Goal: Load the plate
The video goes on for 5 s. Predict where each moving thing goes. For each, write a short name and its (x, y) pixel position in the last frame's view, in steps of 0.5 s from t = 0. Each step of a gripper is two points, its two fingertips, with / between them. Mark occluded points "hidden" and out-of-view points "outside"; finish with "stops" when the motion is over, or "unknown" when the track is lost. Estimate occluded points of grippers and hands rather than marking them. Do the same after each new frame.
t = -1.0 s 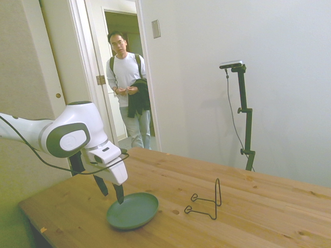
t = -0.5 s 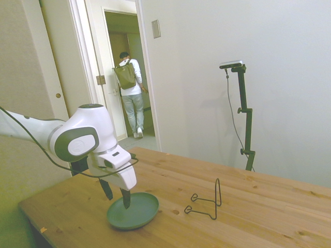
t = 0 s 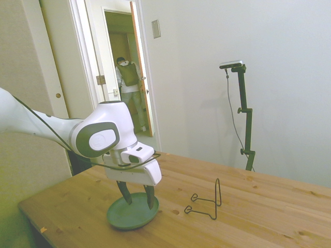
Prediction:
green plate: (132, 211) (132, 211) (132, 211) (132, 211) (131, 211) (129, 211) (131, 210) (141, 201) (170, 181) (188, 173) (195, 175)
gripper: (150, 206)/(131, 202) (170, 212)/(149, 207) (169, 219)/(147, 211) (158, 216)/(137, 209) (154, 216)/(137, 210) (152, 217)/(143, 213) (154, 215)/(154, 215) (161, 198)/(161, 198) (185, 171)/(185, 171) (208, 157)/(208, 157) (217, 160)/(217, 160)

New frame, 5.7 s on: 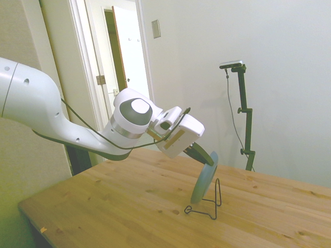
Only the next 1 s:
green plate: (205, 178) (204, 182) (203, 184)
gripper: (210, 163)/(210, 163) (209, 169)/(209, 169) (209, 170)/(209, 170)

